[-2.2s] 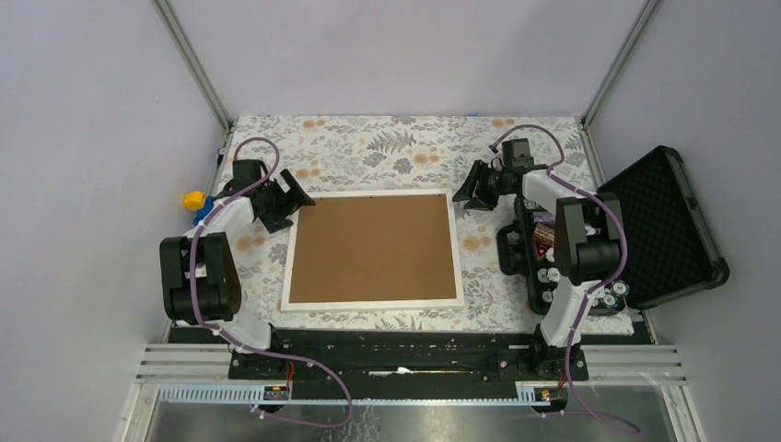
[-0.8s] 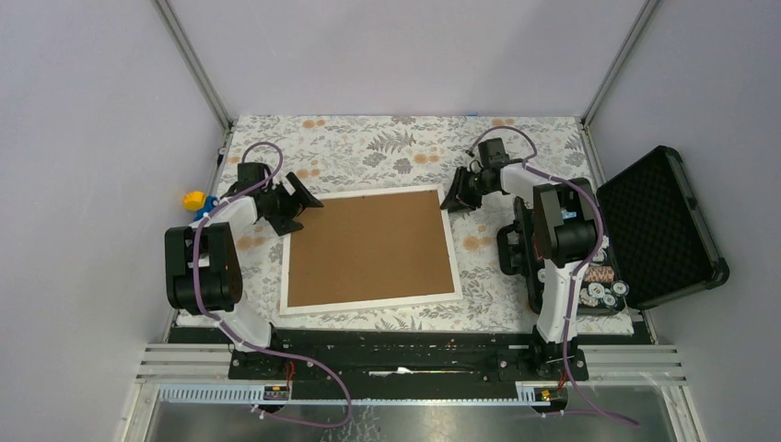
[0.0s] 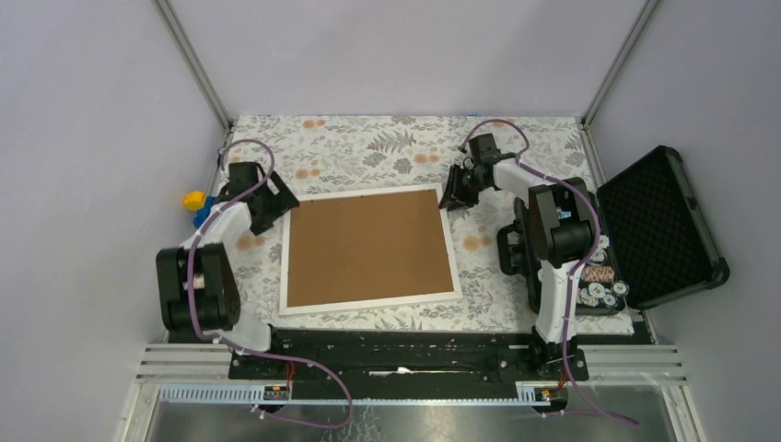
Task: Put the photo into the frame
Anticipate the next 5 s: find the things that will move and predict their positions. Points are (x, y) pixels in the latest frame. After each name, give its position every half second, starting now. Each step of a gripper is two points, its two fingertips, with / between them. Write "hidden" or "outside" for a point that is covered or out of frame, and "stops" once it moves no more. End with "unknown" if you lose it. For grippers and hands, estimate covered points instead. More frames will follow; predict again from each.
robot's left gripper: (271, 224)/(296, 204) (284, 233)/(309, 216) (284, 234)/(309, 217) (284, 233)/(310, 217) (284, 233)/(310, 216) (292, 224)/(318, 208) (291, 238)/(317, 221) stops
robot's right gripper: (440, 208)/(447, 210) (439, 208)/(447, 209) (438, 210)/(447, 209) (438, 208)/(446, 206) (437, 209)/(446, 202) (426, 184)/(451, 180) (458, 250)/(470, 252) (458, 249)/(461, 249) (459, 253)/(463, 254) (459, 253)/(462, 254) (464, 257)/(468, 259)

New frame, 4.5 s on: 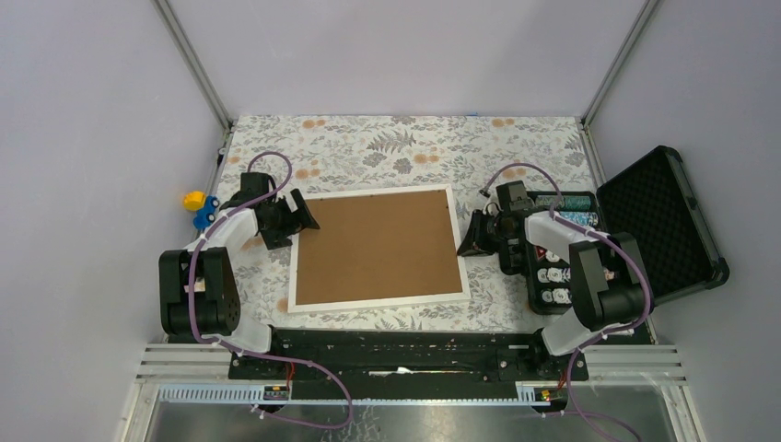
robot's left gripper: (292, 242)/(318, 227) (292, 242)/(318, 227) (292, 242)/(318, 226) (288, 239)/(315, 224) (286, 236)/(313, 221) (286, 235)/(313, 221) (286, 235)/(313, 222) (290, 235)/(317, 222) (296, 238)/(320, 222) (285, 249)/(307, 226) (291, 269)/(309, 243)
robot's right gripper: (459, 253)/(462, 254) (463, 257)/(467, 259) (459, 258)/(463, 259) (453, 255)/(456, 257) (446, 254)/(452, 256) (446, 256)/(453, 256) (446, 255)/(456, 251) (451, 258)/(459, 251) (420, 234)/(436, 226) (449, 235)/(479, 237) (434, 245)/(460, 251)

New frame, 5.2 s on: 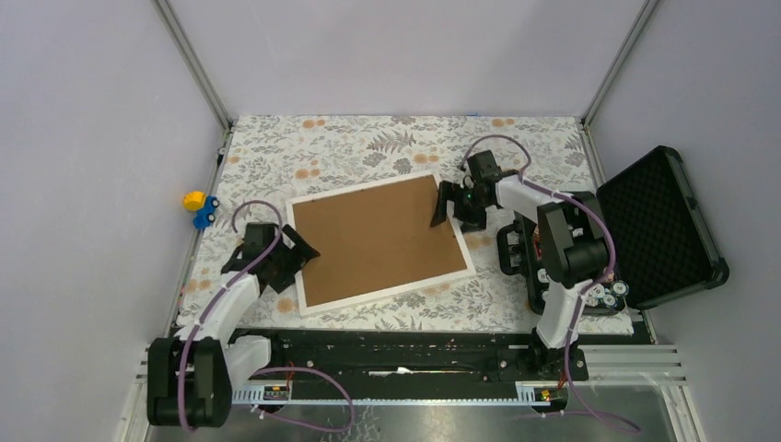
white picture frame with brown backing: (378, 238) (378, 233) (372, 233) (370, 233) (371, 242) (374, 248) (376, 249) (371, 250) (370, 250) (364, 246) (364, 245)
robot's left gripper: (297, 278)/(318, 253) (301, 276)/(324, 250) (299, 205)/(326, 187) (318, 189)/(343, 177) (311, 218)/(335, 203) (301, 232)/(326, 214) (311, 232)/(332, 214) (315, 233)/(335, 214) (317, 230)/(336, 211) (315, 223)/(335, 205) (315, 222)/(334, 204)
robot's right gripper: (431, 225)/(457, 231) (433, 191)/(462, 194) (443, 242)/(471, 249) (435, 240)/(460, 250) (432, 234)/(456, 246) (459, 211)/(471, 221) (460, 224)/(465, 230) (453, 225)/(458, 229) (447, 223)/(454, 228) (440, 218)/(448, 222) (436, 219)/(447, 219)

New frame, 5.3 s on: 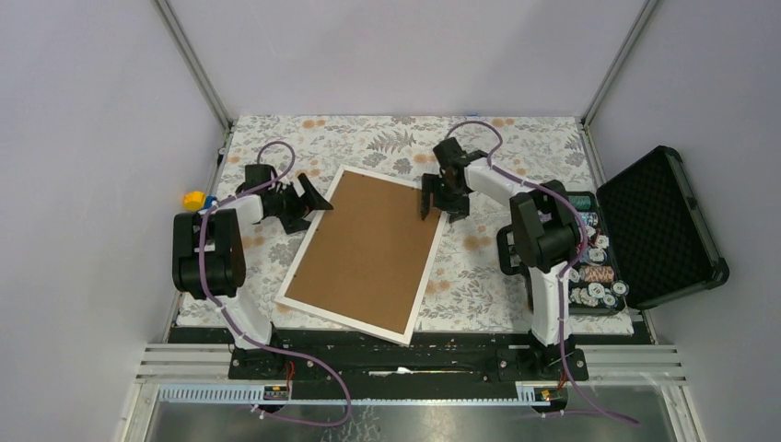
white picture frame with brown backing: (365, 245) (365, 245) (372, 240) (378, 236) stops
robot's left gripper: (313, 224)/(332, 207) (304, 230)/(323, 209) (306, 244)/(325, 224) (309, 248)/(330, 230) stops
robot's right gripper: (424, 218)/(450, 220) (423, 238)/(448, 246) (415, 223)/(439, 231) (447, 226)/(461, 232) (442, 236)/(451, 240) (438, 234)/(444, 238) (434, 231)/(442, 235) (431, 232)/(444, 232) (422, 235)/(439, 231) (430, 217)/(444, 220) (432, 231)/(443, 233)

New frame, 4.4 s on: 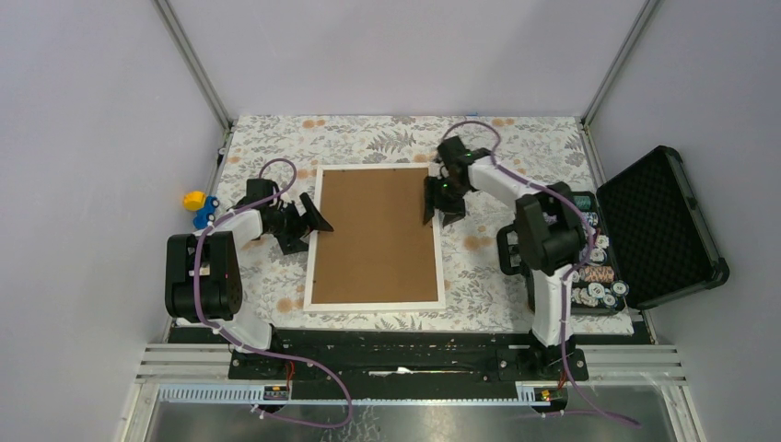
robot's left gripper: (310, 247)/(332, 229) (310, 247)/(333, 229) (311, 247)/(333, 229) (311, 247)/(333, 229) (311, 247)/(333, 229) (311, 247)/(333, 229) (311, 247)/(333, 229) (303, 247)/(326, 228) (315, 268)/(338, 249) (309, 259)/(333, 240) (315, 268)/(338, 248)
robot's right gripper: (425, 223)/(443, 224) (431, 228)/(442, 229) (430, 230)/(443, 232) (439, 221)/(447, 222) (434, 229)/(442, 231) (432, 230)/(441, 231) (431, 231)/(440, 231) (419, 221)/(444, 223) (412, 214)/(435, 217) (446, 221)/(463, 225) (446, 239)/(454, 241)

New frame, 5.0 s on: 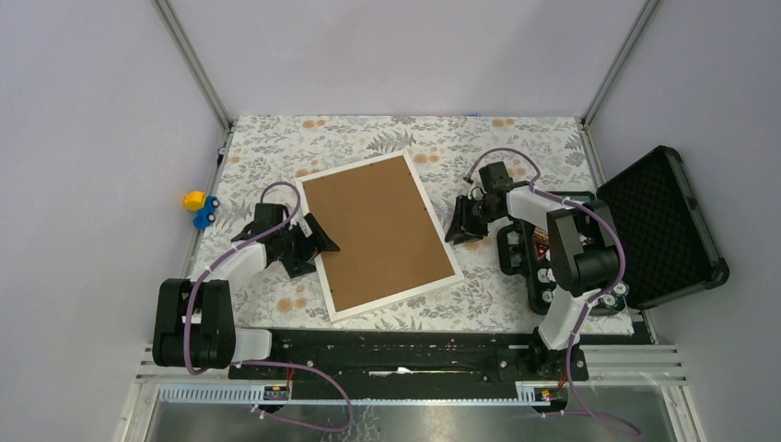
white picture frame with brown backing: (375, 230) (375, 230) (373, 228) (370, 226) (374, 229) (377, 230) (367, 228) (364, 229) (364, 230) (365, 231) (369, 245)
robot's left gripper: (315, 268)/(338, 248) (317, 267)/(339, 248) (318, 267)/(340, 247) (315, 265)/(337, 245) (318, 268)/(341, 248) (322, 276)/(346, 257) (345, 292)/(372, 277) (299, 187)/(326, 171) (292, 190)/(316, 172) (296, 198)/(318, 181) (292, 228)/(316, 210)
robot's right gripper: (446, 240)/(454, 242) (443, 243)/(450, 245) (440, 245)/(448, 246) (437, 241)/(445, 242) (433, 239)/(451, 242) (436, 243)/(450, 246) (421, 200)/(438, 203) (443, 215)/(470, 220) (442, 242)/(464, 255) (436, 239)/(457, 253) (445, 233)/(464, 246)

